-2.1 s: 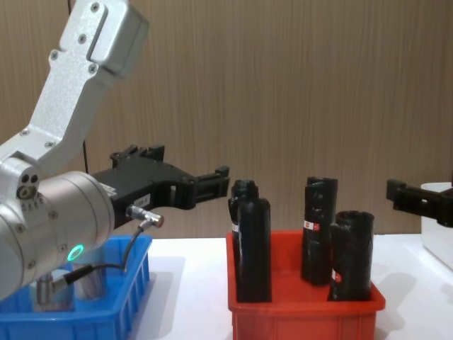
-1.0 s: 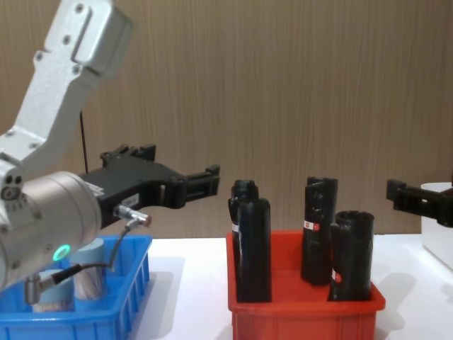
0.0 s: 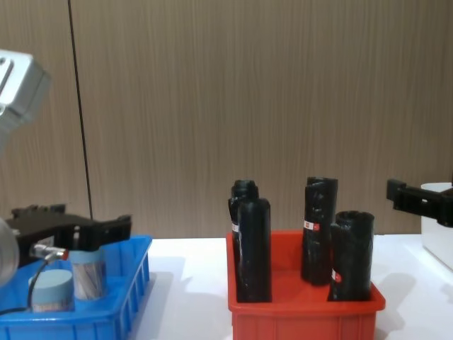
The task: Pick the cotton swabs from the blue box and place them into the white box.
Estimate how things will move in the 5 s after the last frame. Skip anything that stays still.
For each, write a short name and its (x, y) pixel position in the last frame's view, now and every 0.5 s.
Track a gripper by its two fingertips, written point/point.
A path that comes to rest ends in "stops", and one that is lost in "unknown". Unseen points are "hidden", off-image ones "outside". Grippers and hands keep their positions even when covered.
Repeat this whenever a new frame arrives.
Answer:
cotton swab jar with blue lid: (54, 300) (54, 300) (54, 300) (54, 300) (54, 300) (55, 298) (61, 282) (79, 239) (115, 230) (152, 220) (188, 212)
left gripper: (60, 212)/(125, 225) (33, 247)/(98, 258) (13, 276)/(76, 284) (20, 280)/(79, 289) (35, 280)/(85, 288) (46, 280)/(83, 288) (51, 263)/(87, 270) (68, 220)/(103, 226) (108, 207)/(138, 214) (149, 195)/(174, 203) (187, 185)/(208, 194)

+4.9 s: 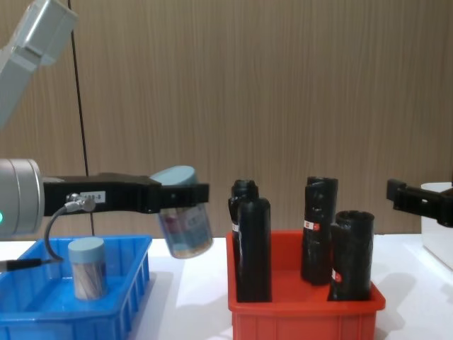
cotton swab jar with blue lid: (182, 212) (212, 215) (241, 218) (251, 219) (254, 220) stops
left gripper: (181, 185)/(202, 193) (210, 186)/(231, 196) (240, 188)/(260, 198) (250, 189)/(270, 199) (253, 189)/(272, 200) stops
right gripper: (393, 191)/(452, 178) (393, 191)/(452, 178) (393, 191)/(452, 178) (389, 190)/(449, 177) (375, 192)/(432, 177) (348, 208)/(397, 185) (309, 237)/(347, 207) (279, 250)/(317, 216) (256, 256)/(294, 220) (243, 252)/(280, 218) (236, 245)/(265, 216)

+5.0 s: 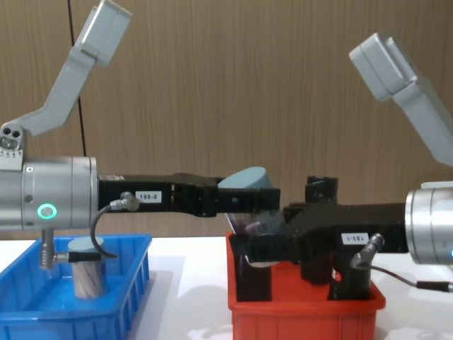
cotton swab jar with blue lid: (255, 217) (261, 242) (263, 243) (318, 220) (373, 197) (428, 174) hidden hidden hidden hidden hidden
left gripper: (253, 188)/(273, 198) (249, 186)/(277, 202) (249, 186)/(277, 202) (249, 186)/(277, 202) (249, 186)/(277, 202) (249, 186)/(277, 202) (249, 186)/(277, 202) (249, 186)/(277, 202) (249, 186)/(277, 202) (249, 186)/(277, 202) (243, 188)/(276, 205)
right gripper: (236, 245)/(265, 216) (234, 239)/(255, 217) (236, 240)/(256, 217) (291, 217)/(314, 198) (347, 194)/(372, 179) (402, 171)/(430, 160) outside outside outside outside outside

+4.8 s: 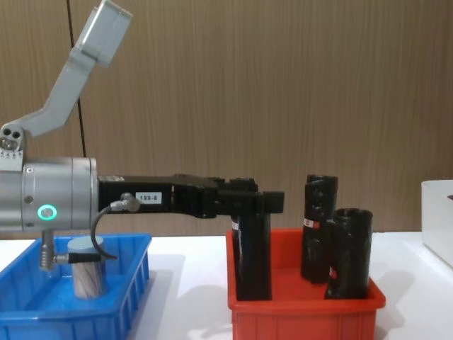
left gripper: (248, 186)/(277, 202) (236, 191)/(275, 210) (221, 191)/(268, 212) (204, 182)/(257, 207) (187, 172)/(245, 200) (166, 157)/(229, 183) (161, 153)/(226, 179) stops
right gripper: outside outside outside outside (432, 204)/(452, 194) (415, 204)/(452, 193) (401, 197)/(452, 185) (393, 192)/(452, 179) (392, 191)/(452, 178) (386, 196)/(445, 182) (377, 205)/(434, 189)

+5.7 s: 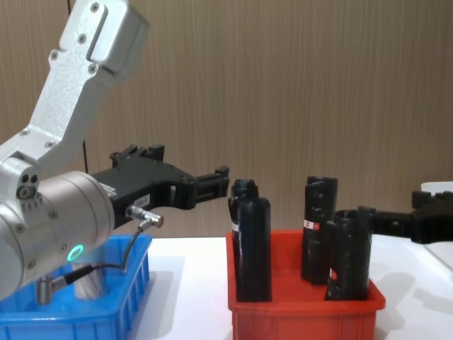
black garbage bag roll: (350, 261) (350, 261) (345, 260) (348, 261) (348, 261) (364, 224) (380, 186) (393, 156) hidden hidden hidden
right gripper: (363, 217)/(418, 200) (351, 233)/(403, 217) (340, 237)/(388, 223) (326, 239)/(361, 225) (325, 239)/(346, 227) (349, 195)/(368, 186) (373, 151)/(390, 145) (392, 116)/(407, 112) outside outside outside

